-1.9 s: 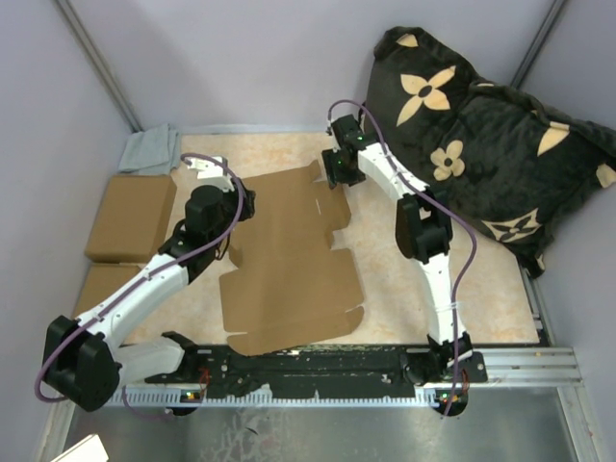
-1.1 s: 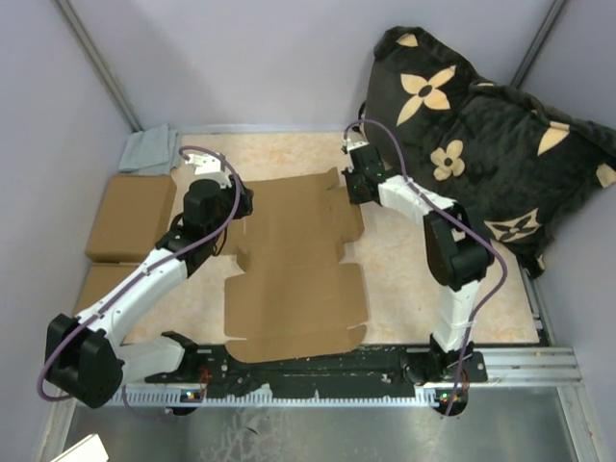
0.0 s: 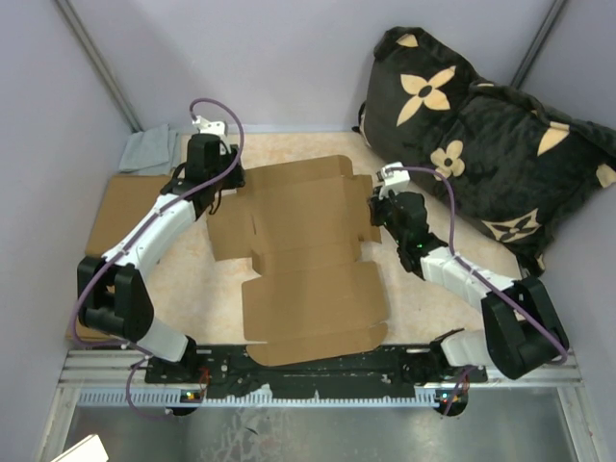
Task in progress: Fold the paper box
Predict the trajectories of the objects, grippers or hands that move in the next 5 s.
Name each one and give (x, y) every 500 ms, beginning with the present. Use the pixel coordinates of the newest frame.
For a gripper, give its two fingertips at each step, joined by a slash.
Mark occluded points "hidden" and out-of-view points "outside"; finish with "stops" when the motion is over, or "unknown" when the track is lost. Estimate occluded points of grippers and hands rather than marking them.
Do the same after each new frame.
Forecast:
brown cardboard box blank: (303, 258) (304, 262) (299, 240) (292, 237) (285, 239) (286, 240) (288, 242) (289, 246) (294, 255) (311, 261) (323, 260)
robot's left gripper: (228, 174)/(241, 172) (242, 179)/(242, 179) (236, 170)/(236, 170) (239, 166)/(239, 166) (240, 167)/(240, 167) (239, 167)/(239, 167) (240, 168)/(240, 168) (238, 168)/(240, 169) (224, 164)/(235, 168) (234, 179)/(242, 182) (233, 189)/(237, 190)
robot's right gripper: (369, 198)/(369, 198) (368, 200)/(371, 200) (356, 167)/(378, 163) (351, 163)/(371, 158) (353, 189)/(369, 185) (360, 182)/(376, 180) (352, 184)/(363, 182) (352, 188)/(353, 188) (357, 198)/(357, 198) (358, 183)/(358, 183) (360, 185)/(360, 185)

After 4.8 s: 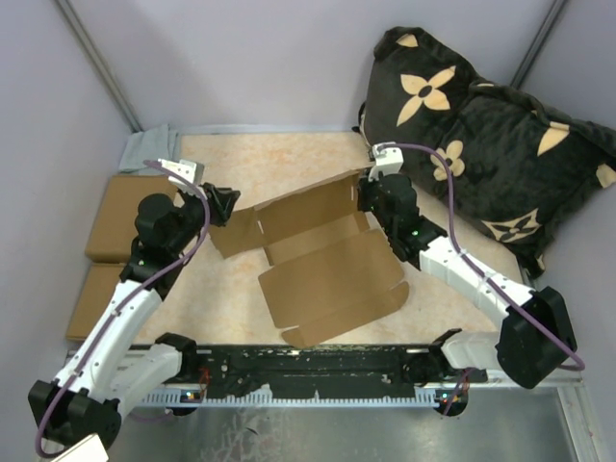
brown cardboard box blank: (322, 260) (323, 262) (323, 262) (323, 262) (321, 264) (315, 271) (309, 273) (302, 275) (299, 275) stops
robot's left gripper: (233, 189)/(239, 191) (246, 200)/(249, 201) (259, 214)/(264, 214) (260, 216)/(264, 216) (262, 214)/(262, 214) (260, 220)/(260, 220) (251, 223)/(251, 223) (247, 220)/(247, 220) (247, 222)/(247, 222) (247, 229)/(247, 229) (249, 230)/(249, 230)
robot's right gripper: (358, 182)/(358, 182) (361, 188)/(361, 188) (361, 189)/(362, 189) (361, 189)/(361, 189) (359, 189)/(360, 190) (354, 201)/(372, 202) (379, 200)/(402, 200) (386, 214)/(402, 214) (370, 233)/(385, 229) (357, 239)/(370, 233) (348, 237)/(361, 230)

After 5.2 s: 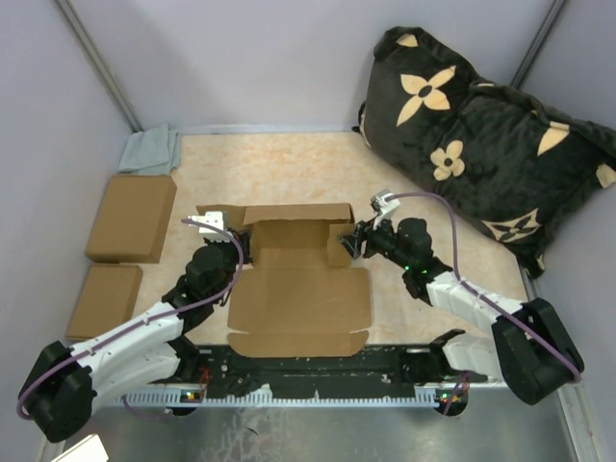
brown cardboard box blank: (296, 277) (300, 273) (301, 270) (303, 269) (306, 268) (306, 268) (307, 270) (315, 268) (325, 267) (331, 270) (332, 276)
robot's left gripper: (250, 231)/(250, 231) (250, 231)/(250, 231) (250, 231)/(250, 231) (250, 231)/(250, 231) (252, 231)/(252, 231) (253, 232)/(253, 232) (254, 232)/(254, 232) (245, 227)/(260, 228) (210, 173)/(233, 168) (221, 218)/(238, 213) (217, 209)/(233, 205)
robot's right gripper: (338, 236)/(352, 228) (338, 230)/(354, 224) (343, 221)/(345, 221) (349, 220)/(349, 220) (353, 217)/(353, 217) (342, 223)/(350, 221) (347, 216)/(349, 216) (359, 216)/(359, 216) (384, 223)/(384, 223) (385, 226)/(385, 226) (382, 229)/(382, 229)

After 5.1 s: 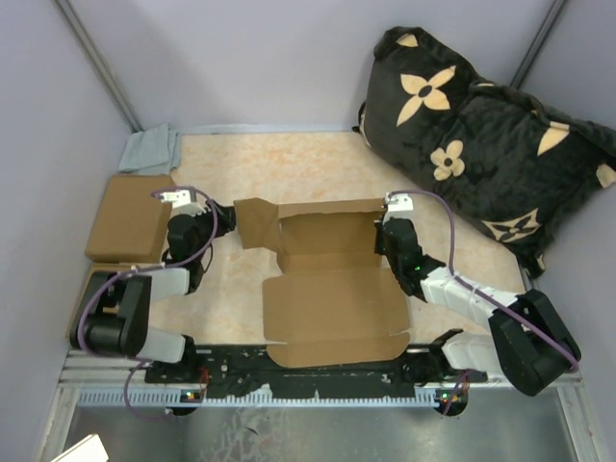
brown cardboard box blank: (332, 277) (335, 275) (333, 272) (328, 270) (329, 272) (329, 275) (332, 279) (326, 277) (320, 274) (319, 274) (323, 280)
robot's left gripper: (220, 210)/(234, 206) (246, 234)/(252, 234) (263, 237)/(268, 241) (275, 233)/(284, 238) (260, 230)/(272, 235) (238, 237)/(254, 240) (253, 235)/(267, 243) (266, 234)/(278, 242) (266, 223)/(278, 227) (263, 227)/(270, 228) (264, 229)/(280, 236)
robot's right gripper: (381, 230)/(381, 230) (382, 226)/(382, 226) (379, 221)/(379, 221) (375, 221)/(375, 221) (376, 220)/(376, 220) (376, 220)/(376, 220) (375, 224)/(375, 224) (372, 225)/(372, 225) stops

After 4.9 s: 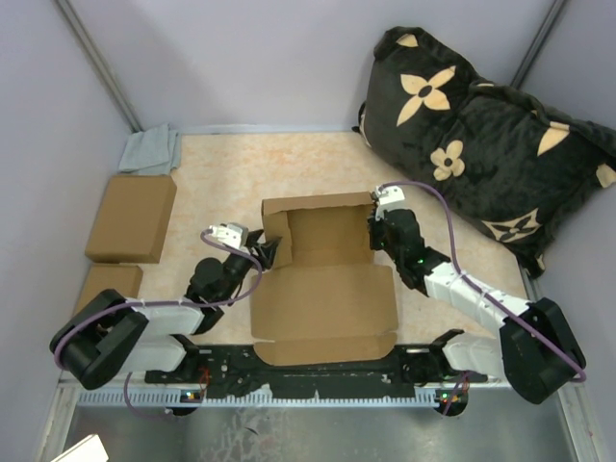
robot's left gripper: (263, 229)/(279, 236) (269, 226)/(281, 230) (273, 220)/(284, 223) (266, 232)/(280, 235) (269, 236)/(275, 237) (272, 227)/(272, 227) (274, 230)/(274, 230) (276, 233)/(279, 233) (275, 242)/(282, 243) (269, 240)/(285, 242) (260, 239)/(277, 240)

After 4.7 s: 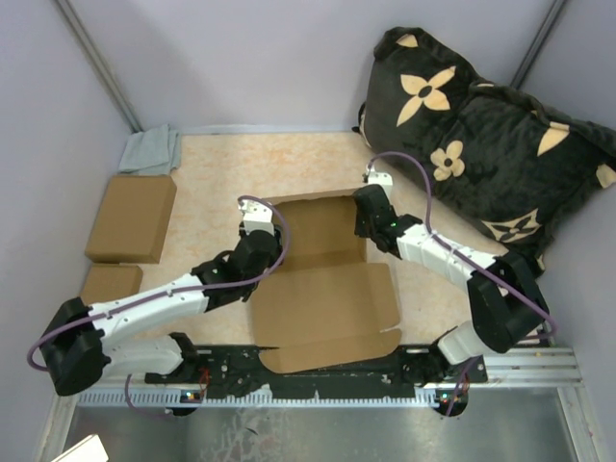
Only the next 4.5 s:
brown cardboard box blank: (321, 282) (311, 277) (303, 270) (304, 262) (302, 262) (288, 264) (285, 265) (285, 265) (285, 266) (291, 220)
robot's left gripper: (264, 238)/(280, 239) (257, 240)/(274, 241) (244, 219)/(266, 219) (231, 225)/(253, 226) (229, 228)/(251, 230) (229, 231)/(252, 235) (227, 233)/(250, 237) stops
robot's right gripper: (362, 223)/(363, 223) (358, 226)/(360, 227) (351, 229)/(364, 230) (362, 218)/(372, 219) (372, 234)/(374, 234) (339, 256)/(341, 256) (317, 191)/(332, 186) (306, 186)/(317, 178) (301, 197)/(309, 190) (354, 203)/(356, 202)

